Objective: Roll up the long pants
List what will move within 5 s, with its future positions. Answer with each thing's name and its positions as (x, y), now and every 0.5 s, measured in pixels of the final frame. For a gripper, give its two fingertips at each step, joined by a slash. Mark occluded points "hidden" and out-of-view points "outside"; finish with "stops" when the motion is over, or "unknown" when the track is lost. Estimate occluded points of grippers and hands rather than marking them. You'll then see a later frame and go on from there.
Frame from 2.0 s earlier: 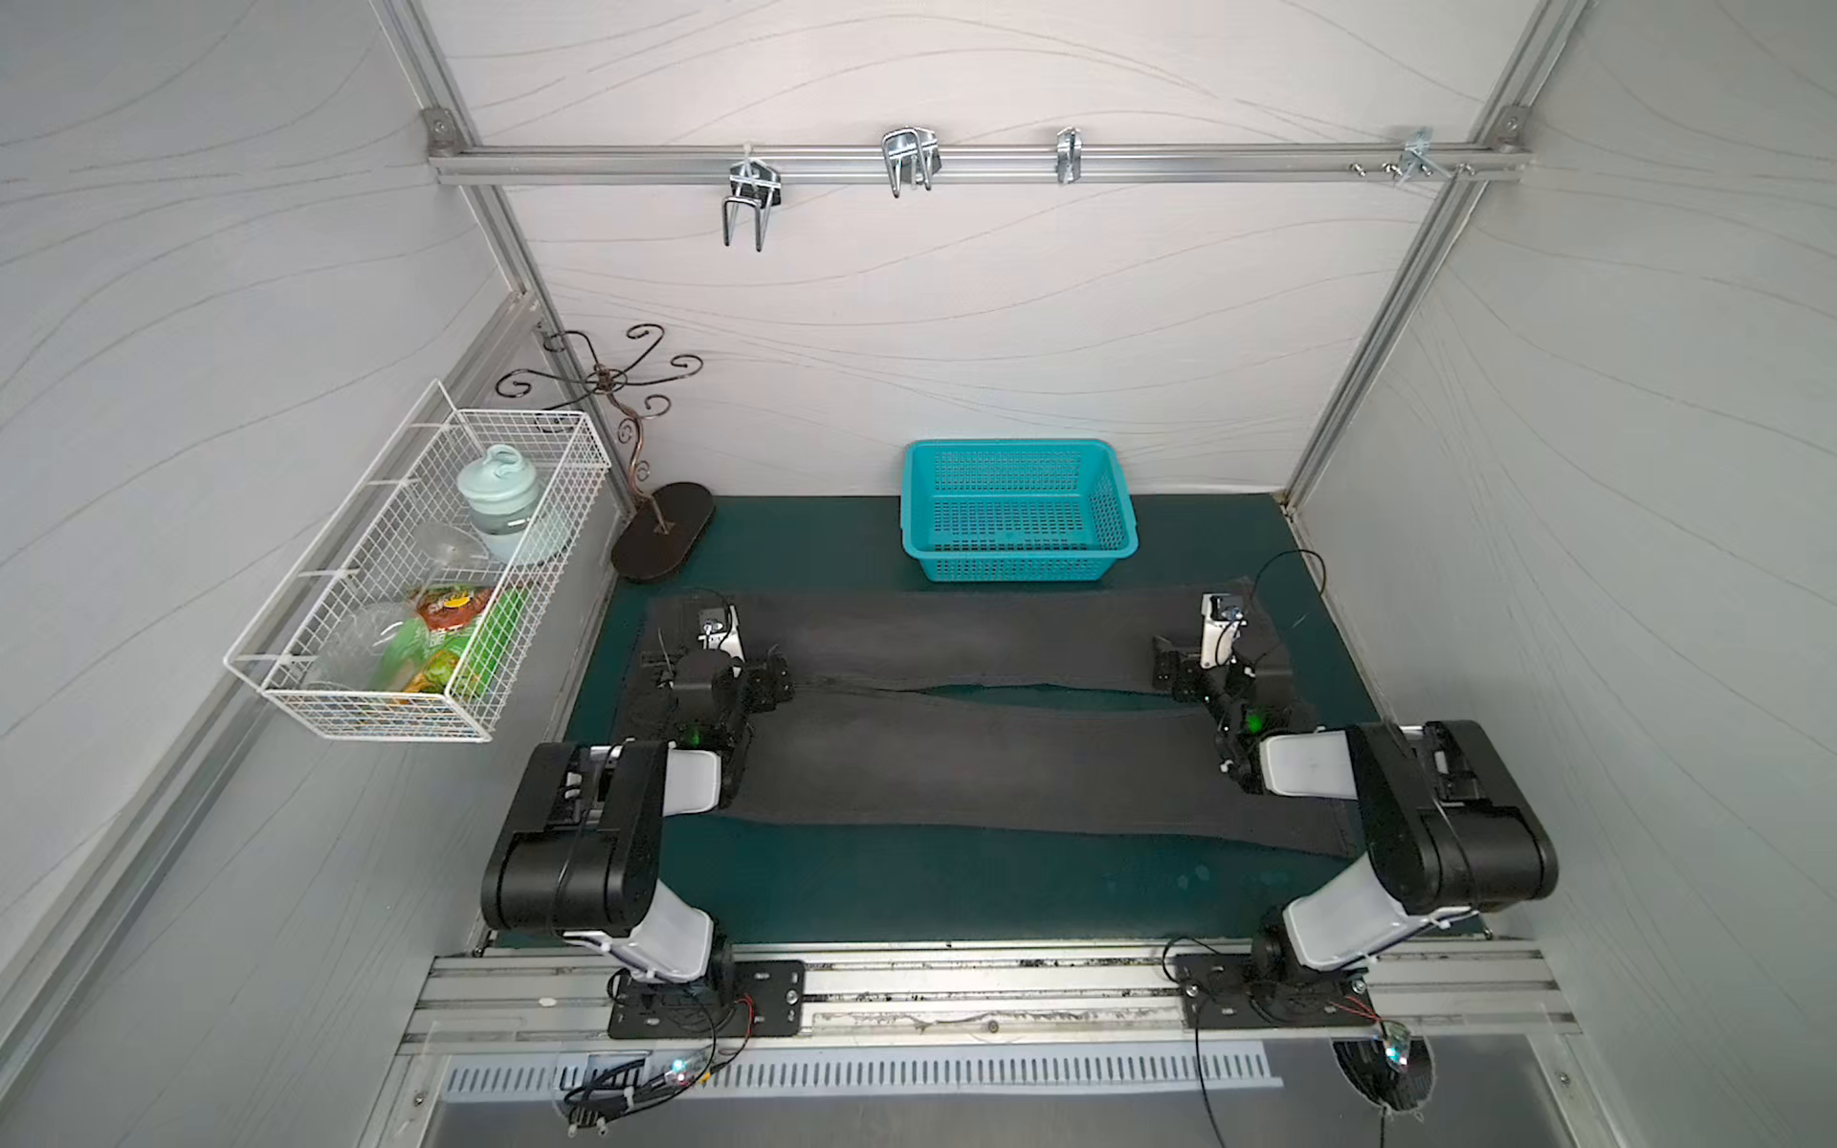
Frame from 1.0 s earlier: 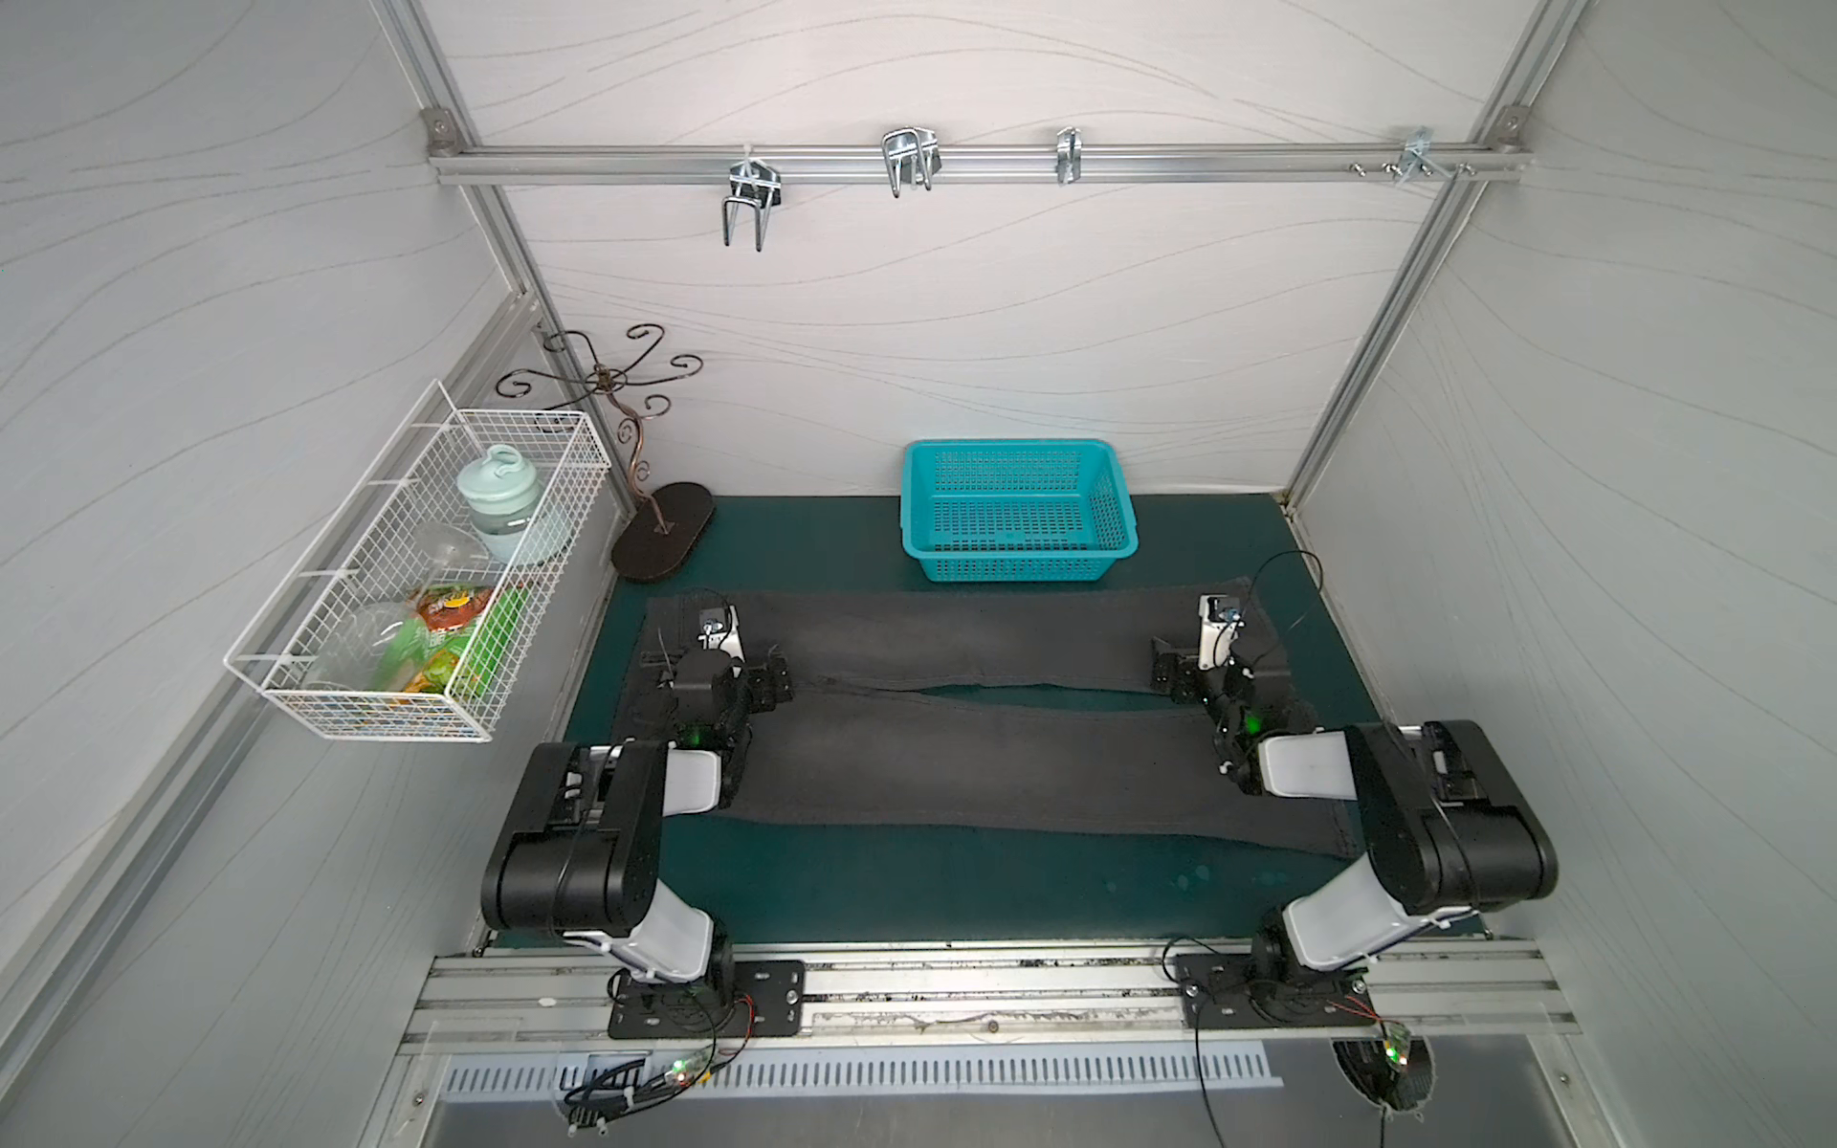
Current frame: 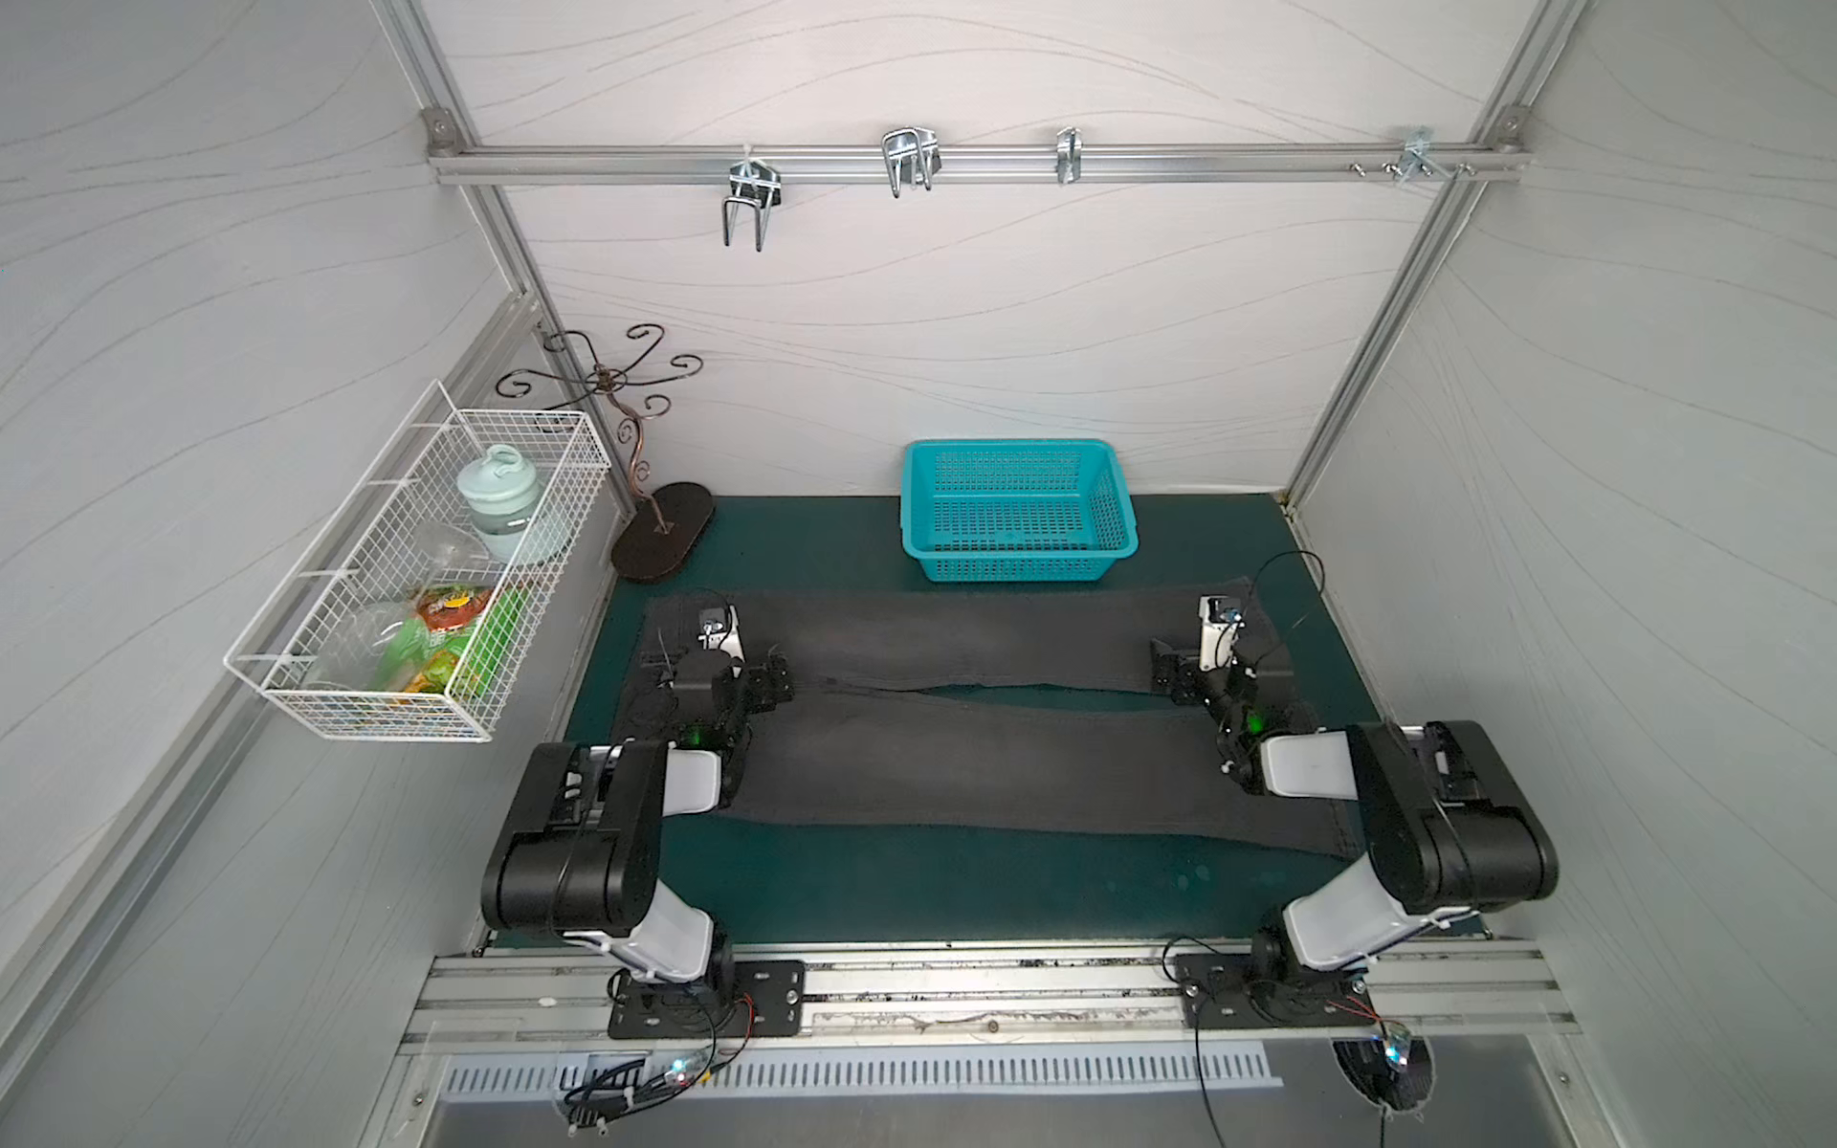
robot's left gripper: (711, 656)/(778, 651) (743, 629)/(811, 636) (754, 574)/(825, 546) (782, 632)/(815, 571) (787, 592)/(802, 541) (782, 594)/(788, 555) (774, 612)/(779, 578) (765, 615)/(768, 584) (766, 610)/(767, 596) stops
robot's right gripper: (1158, 643)/(1222, 641) (1159, 645)/(1223, 643) (1159, 566)/(1226, 575) (1164, 564)/(1232, 578) (1171, 561)/(1236, 579) (1159, 573)/(1225, 586) (1142, 585)/(1207, 593) (1118, 583)/(1181, 586) stops

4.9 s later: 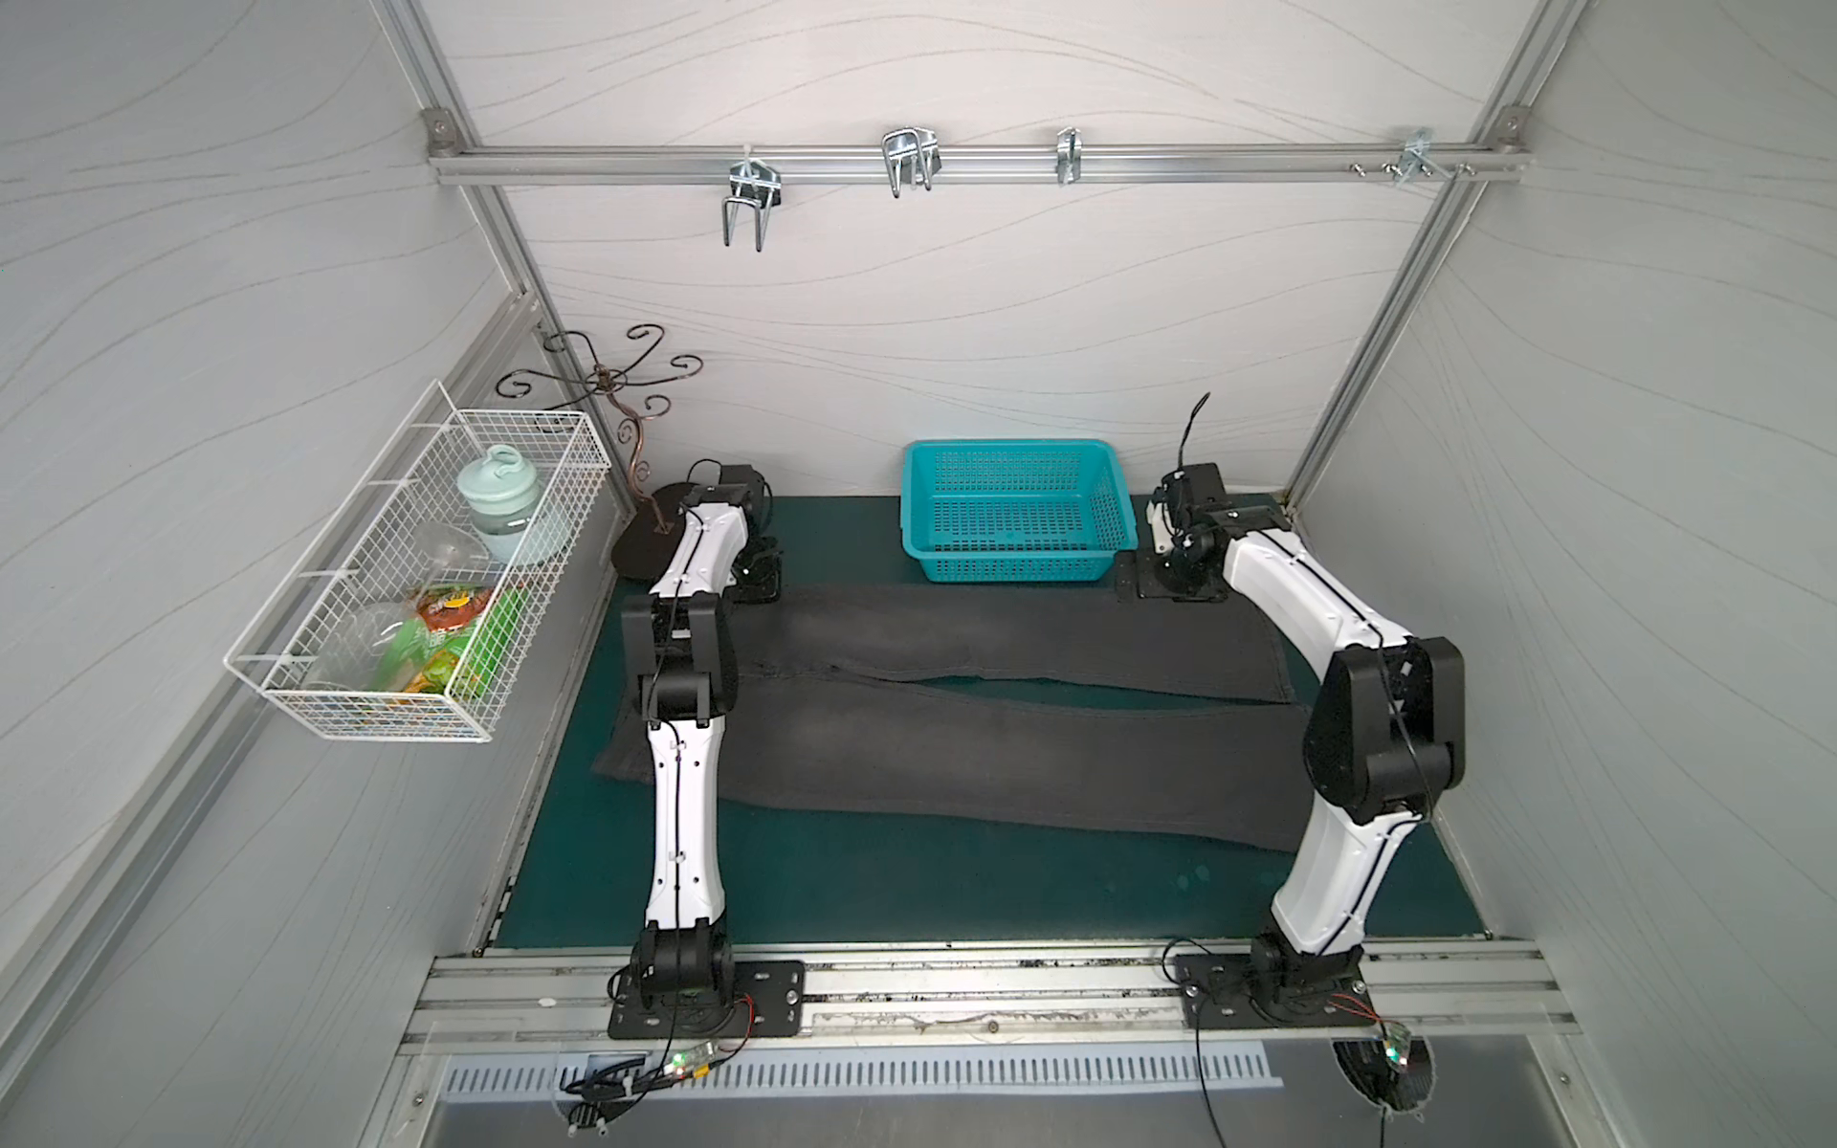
robot's right gripper: (1121, 586)/(1185, 584) (1180, 563)/(1239, 590) (1204, 582)/(1242, 613) (1216, 580)/(1244, 608) (1219, 553)/(1257, 596) (1233, 570)/(1251, 592) (1246, 582)/(1246, 582) (1252, 583)/(1252, 584) (1271, 566)/(1271, 567) (1281, 576)/(1281, 576) (1292, 626)/(1293, 626)

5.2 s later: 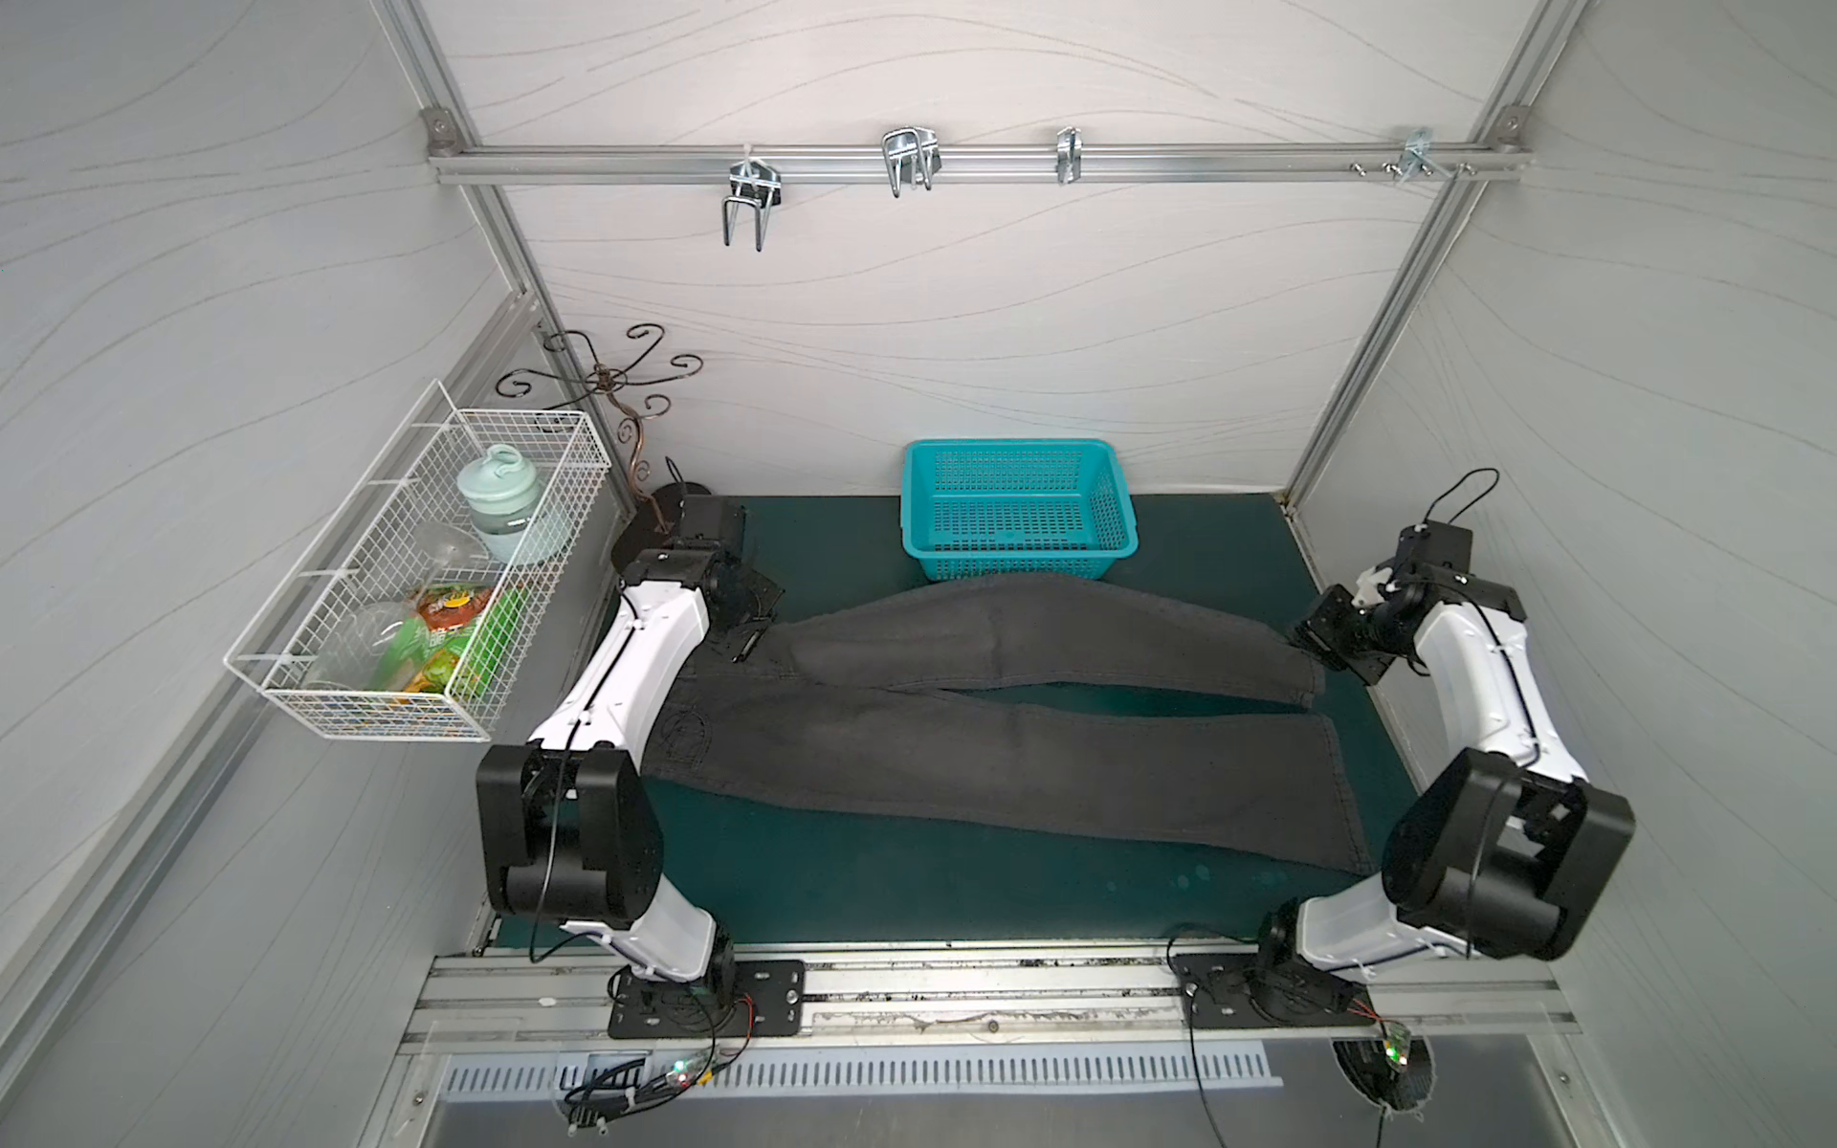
dark gray long pants: (1002, 717) (1007, 732) (1013, 758) (1012, 766) (1010, 766) (1010, 766) (1010, 766) (1010, 766) (1010, 768) (1010, 775) (1007, 784)
robot's left gripper: (764, 625)/(766, 623) (757, 653)/(759, 651) (732, 701)/(734, 698) (721, 729)/(723, 726) (693, 766)/(725, 720) (746, 751)/(765, 723) (803, 721)/(810, 712) (831, 688)/(831, 687) stops
robot's right gripper: (1301, 641)/(1302, 642) (1341, 666)/(1342, 666) (1372, 701)/(1373, 702) (1363, 720)/(1364, 721) (1344, 691)/(1392, 759) (1271, 667)/(1292, 689) (1202, 711)/(1203, 711) (1171, 730)/(1171, 730) (1160, 794)/(1160, 794) (1152, 840)/(1152, 840) (1136, 778)/(1136, 778)

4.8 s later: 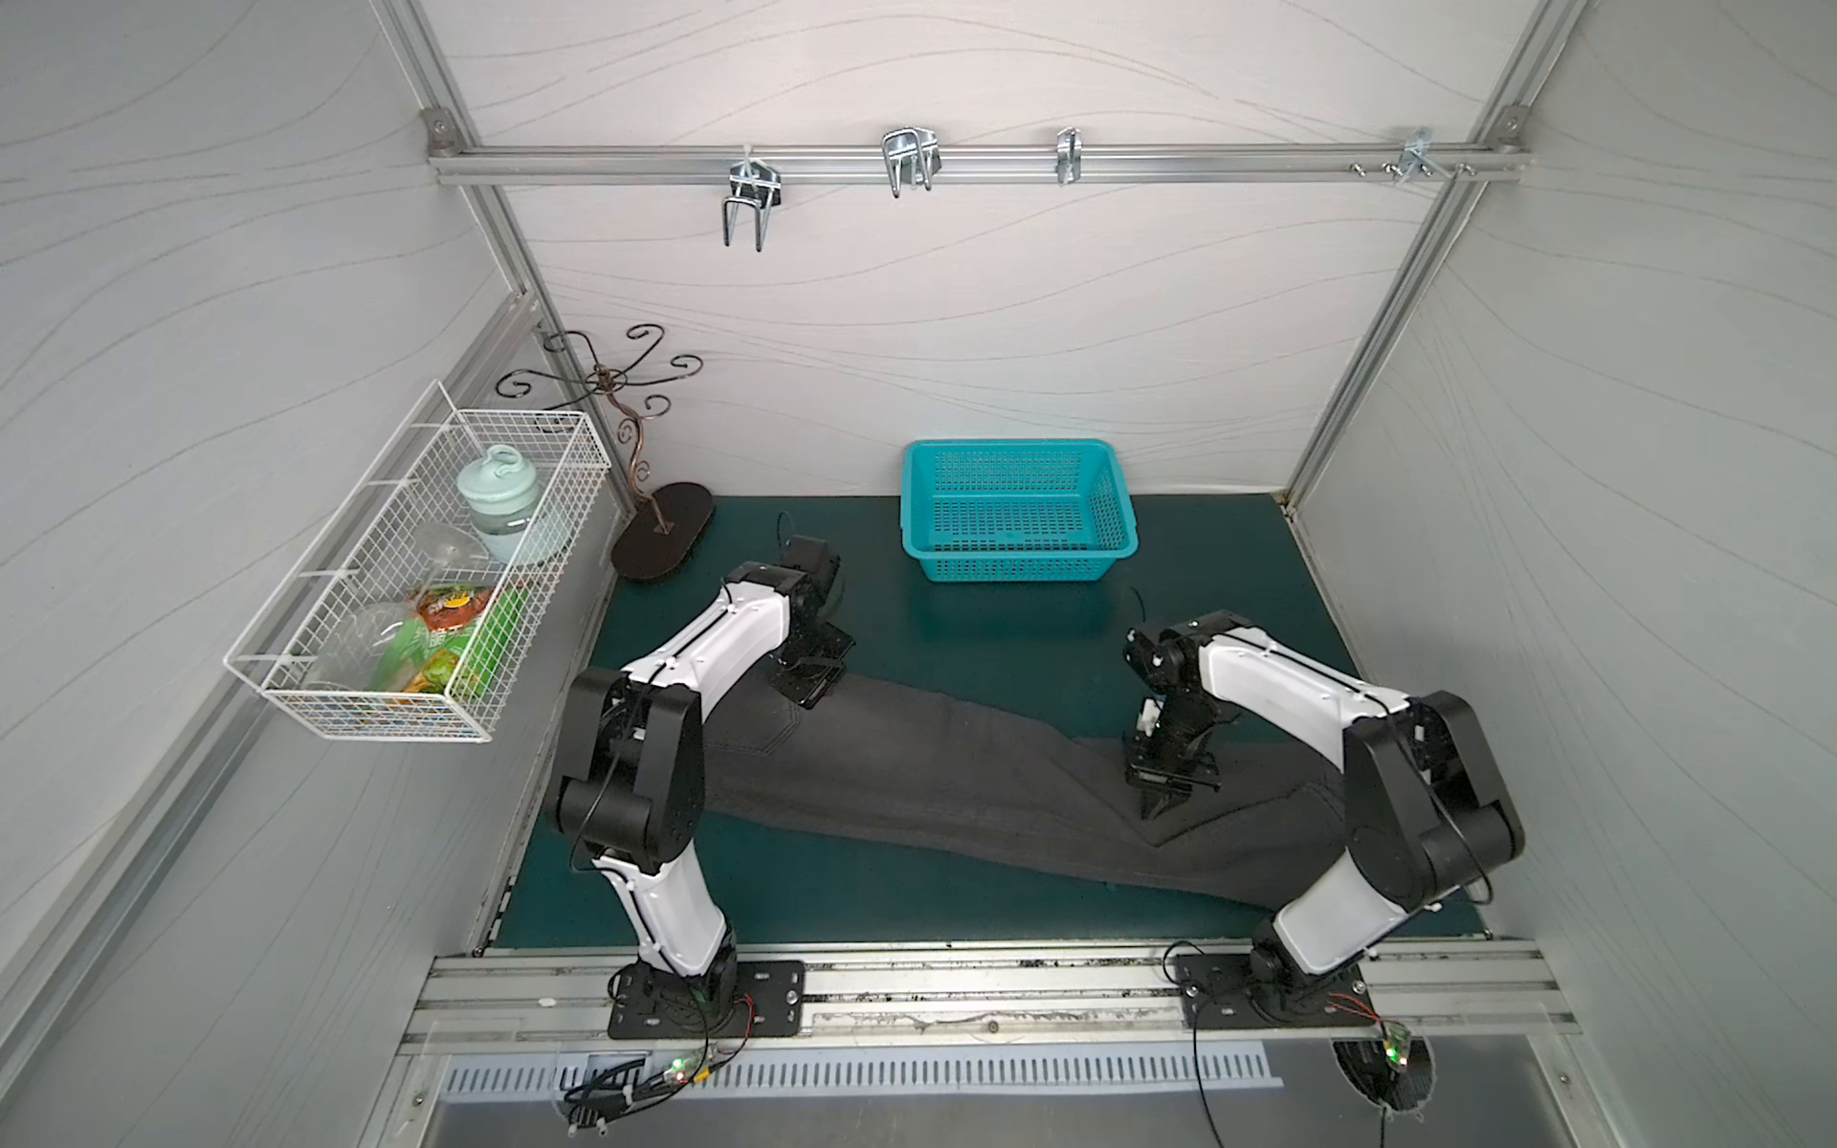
dark gray long pants: (1007, 784) (1007, 786) (995, 748) (991, 676) (988, 658) stops
robot's left gripper: (831, 690)/(832, 689) (825, 697)/(826, 697) (821, 728)/(822, 727) (841, 683)/(841, 682) (858, 618)/(860, 616) (869, 649)/(869, 648) stops
robot's right gripper: (1148, 817)/(1148, 817) (1123, 786)/(1123, 786) (1127, 749)/(1127, 749) (1117, 640)/(1117, 640) (1124, 585)/(1129, 587) (1030, 623)/(1030, 623) (1038, 691)/(1038, 691) (1053, 708)/(1053, 708) (1050, 674)/(1050, 674) (1054, 669)/(1054, 669) (1055, 650)/(1055, 650)

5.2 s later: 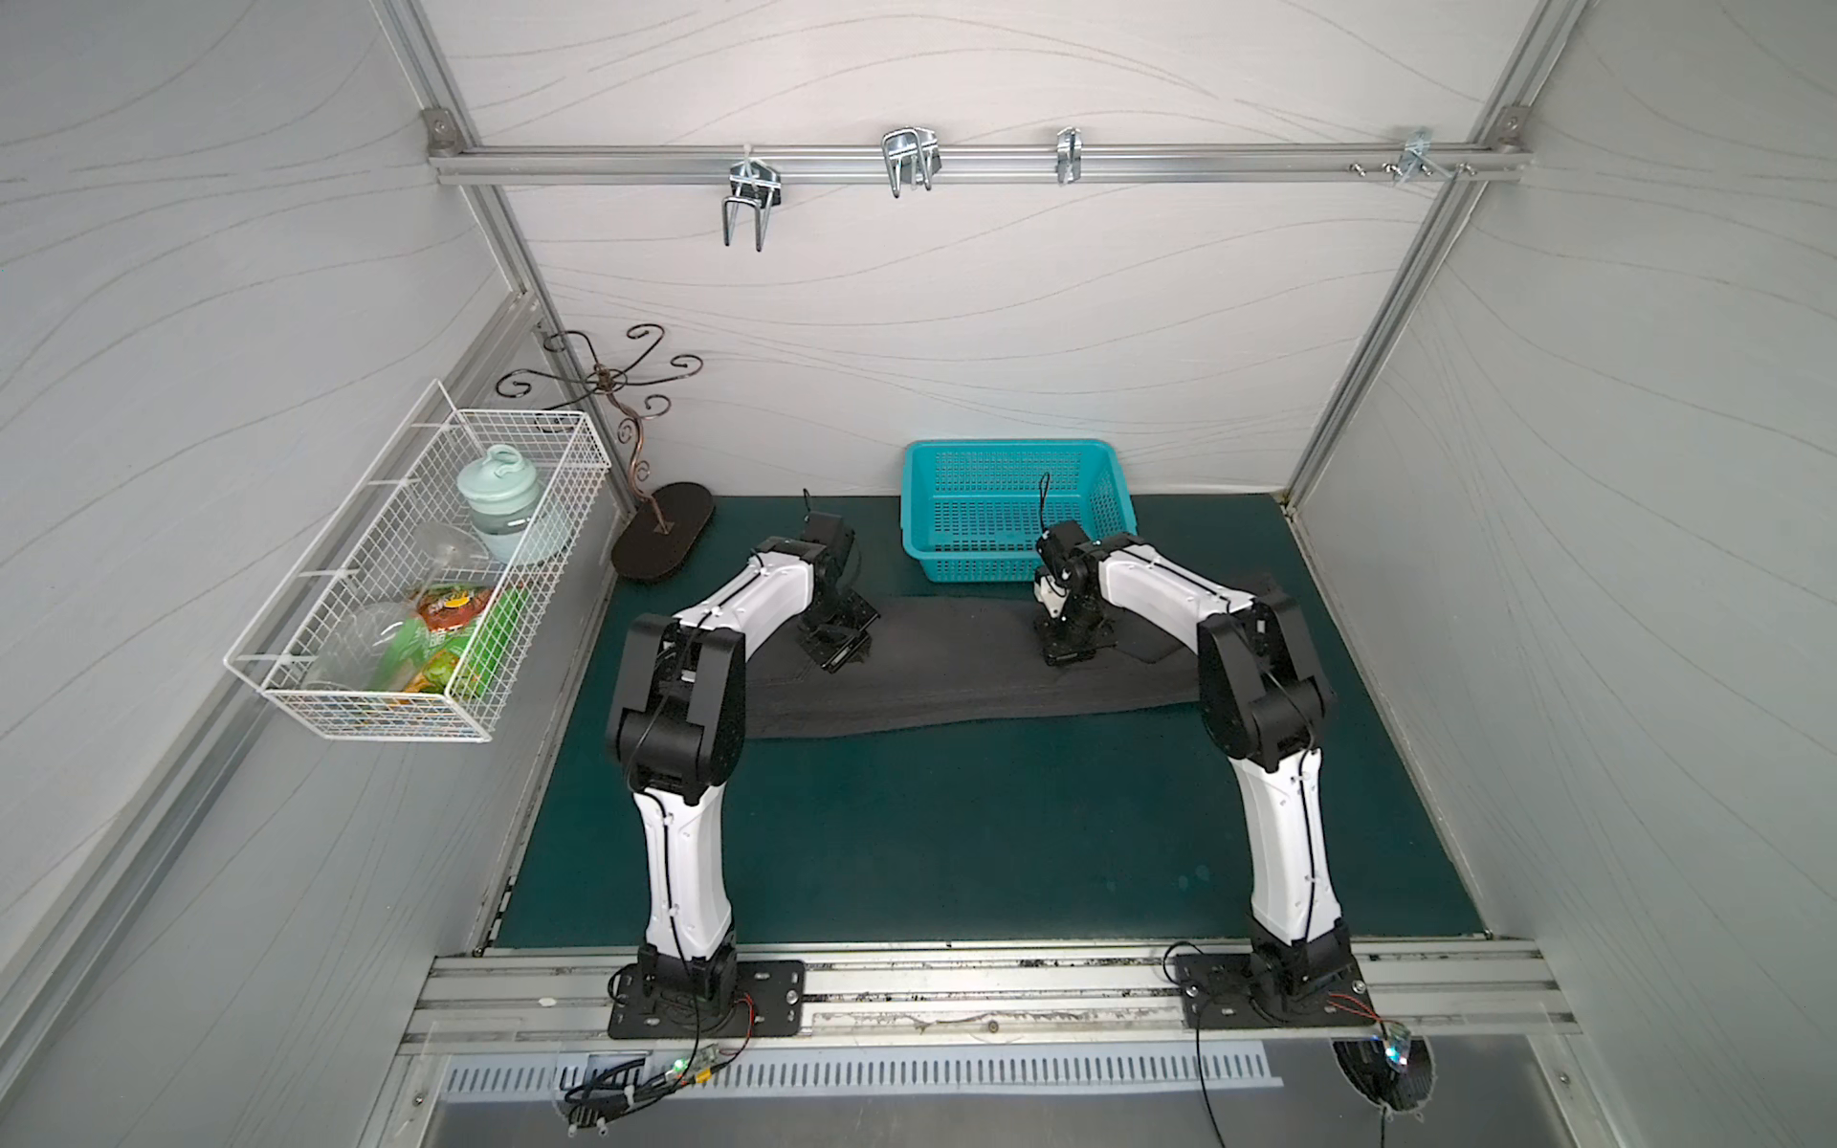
robot's left gripper: (866, 657)/(867, 657) (868, 660)/(868, 660) (867, 660)/(867, 659) (858, 663)/(859, 663) (839, 702)/(840, 701) (815, 735)/(816, 735) (808, 702)/(809, 702) (825, 683)/(826, 683) (772, 693)/(772, 692) stops
robot's right gripper: (1060, 662)/(1060, 662) (1075, 682)/(1075, 682) (1083, 707)/(1083, 707) (1091, 723)/(1091, 723) (1123, 679)/(1123, 679) (1145, 678)/(1145, 678) (1192, 626)/(1192, 626) (1206, 624)/(1206, 624) (1214, 621)/(1214, 621) (1238, 665)/(1238, 665) (1308, 691)/(1308, 691)

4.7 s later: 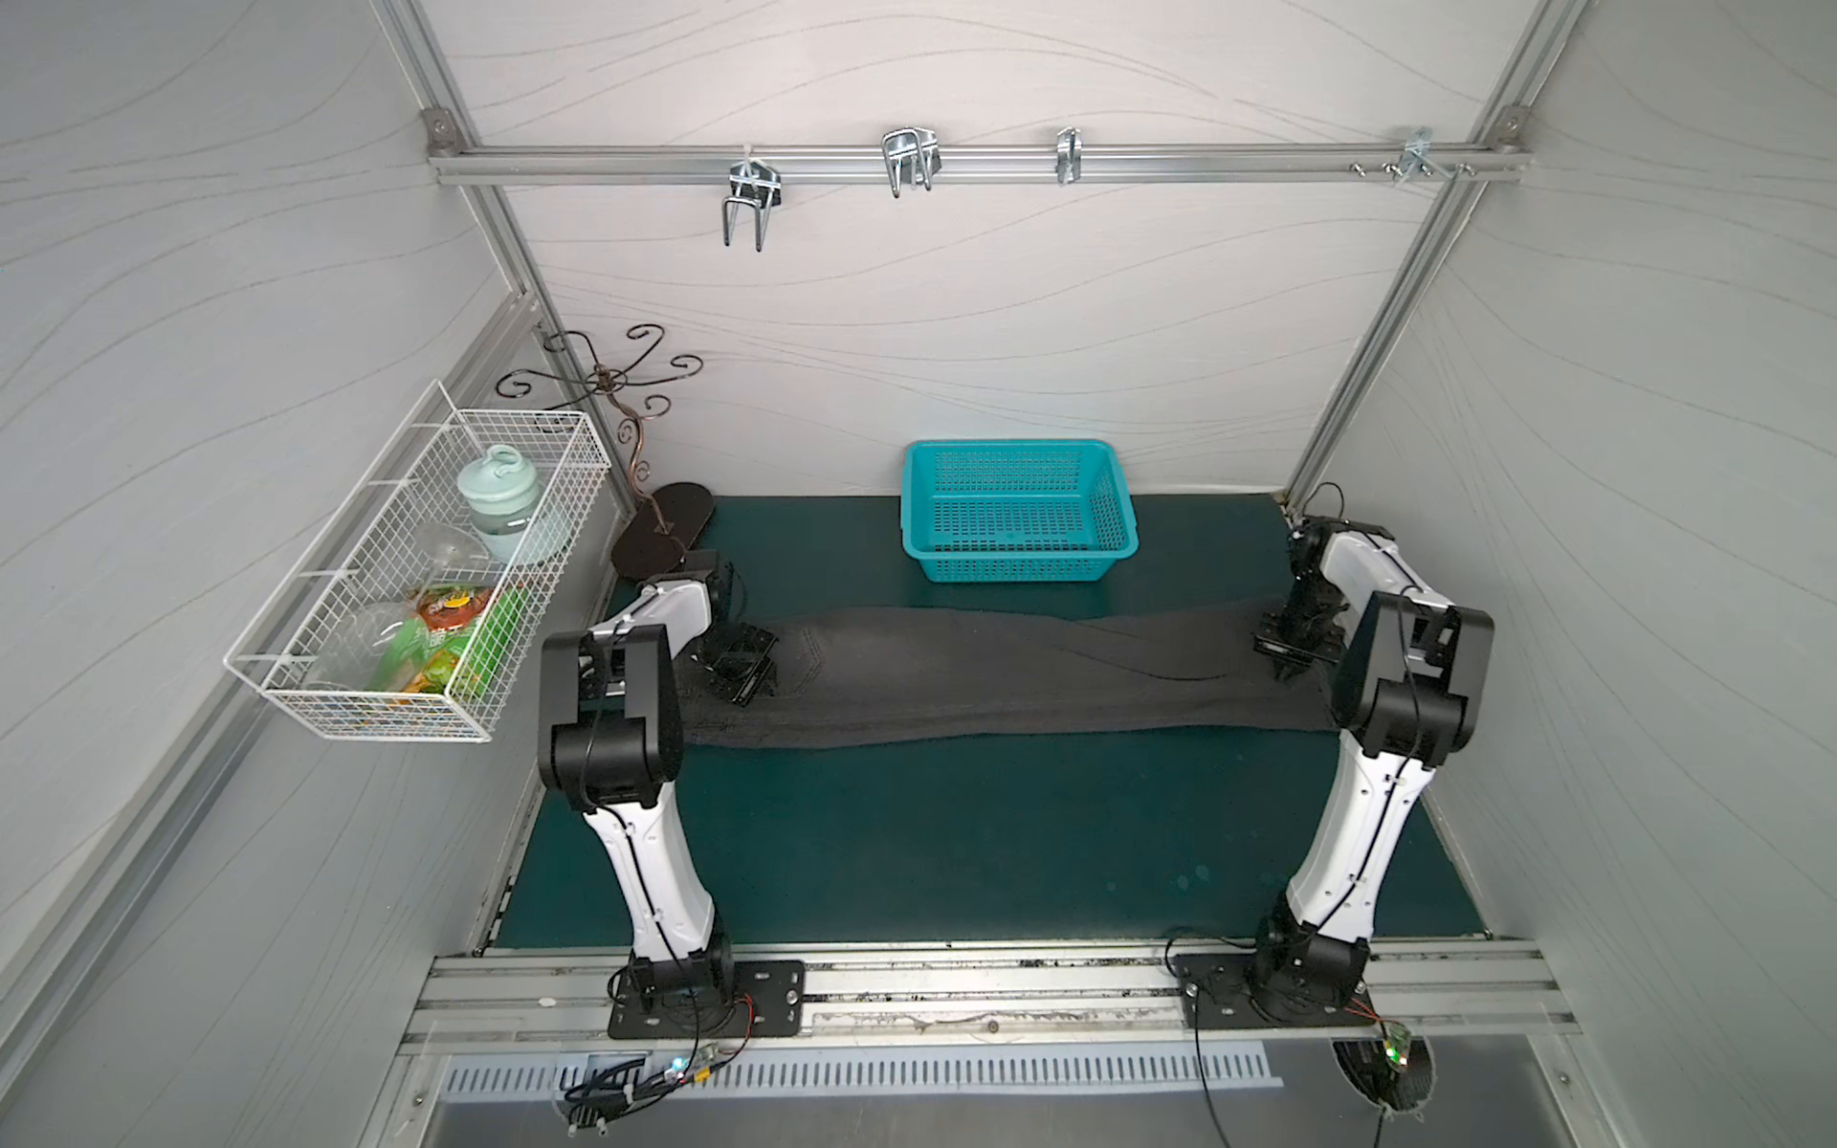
robot's left gripper: (772, 692)/(772, 691) (772, 692)/(772, 691) (772, 692)/(772, 691) (772, 692)/(772, 691) (764, 688)/(765, 687) (755, 695)/(755, 695) (766, 706)/(767, 705) (745, 718)/(745, 717) (704, 745)/(705, 745) (698, 736)/(699, 735) (758, 673)/(758, 672)
robot's right gripper: (1282, 677)/(1282, 677) (1294, 680)/(1294, 680) (1151, 654)/(1151, 654) (1182, 700)/(1182, 700) (1235, 714)/(1235, 714) (1262, 684)/(1262, 684) (1276, 660)/(1276, 660) (1270, 677)/(1270, 677) (1274, 675)/(1274, 675) (1287, 669)/(1287, 669) (1300, 646)/(1300, 646)

